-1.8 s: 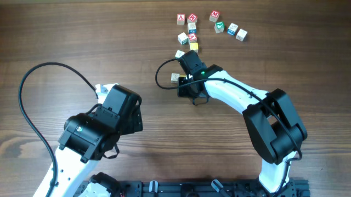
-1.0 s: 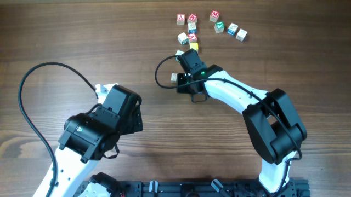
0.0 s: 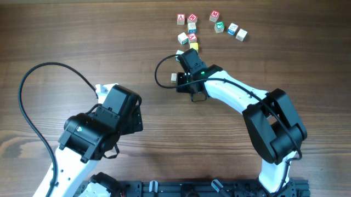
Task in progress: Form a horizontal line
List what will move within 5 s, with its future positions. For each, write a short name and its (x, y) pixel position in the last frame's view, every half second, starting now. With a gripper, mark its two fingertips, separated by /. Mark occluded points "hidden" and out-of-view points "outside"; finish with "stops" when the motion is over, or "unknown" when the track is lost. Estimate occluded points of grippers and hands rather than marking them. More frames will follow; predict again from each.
robot's right gripper: (183, 85)/(183, 85) (187, 94)/(187, 94) (191, 88)/(192, 88) (190, 87)/(191, 87) (193, 93)/(193, 93) (193, 59)/(194, 59) (190, 60)/(190, 60) (186, 65)/(186, 65) (184, 66)/(184, 66) stops

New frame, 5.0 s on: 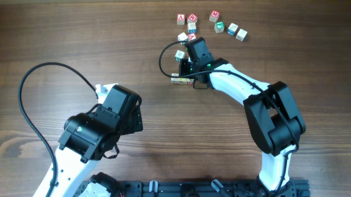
robot's right gripper: (184, 68)/(184, 68) (184, 69)/(184, 69) (184, 69)/(184, 69) (184, 70)/(184, 70) (183, 70)/(184, 70) (182, 67)/(182, 67) (164, 72)/(164, 72) (169, 75)/(169, 75) (169, 75)/(169, 75) (170, 75)/(170, 75) (206, 53)/(212, 53)

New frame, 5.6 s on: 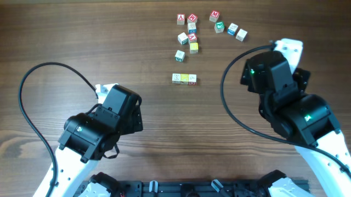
robot's left gripper: (99, 119)/(133, 116) (99, 119)/(133, 115) (99, 119)/(133, 116) (99, 119)/(133, 116) (101, 119)/(134, 116) (75, 129)/(106, 115) (76, 125)/(101, 111) (70, 112)/(97, 100) (74, 112)/(100, 101) stops
robot's right gripper: (256, 62)/(293, 70) (282, 75)/(317, 82) (267, 96)/(297, 99) (264, 98)/(293, 101) stops

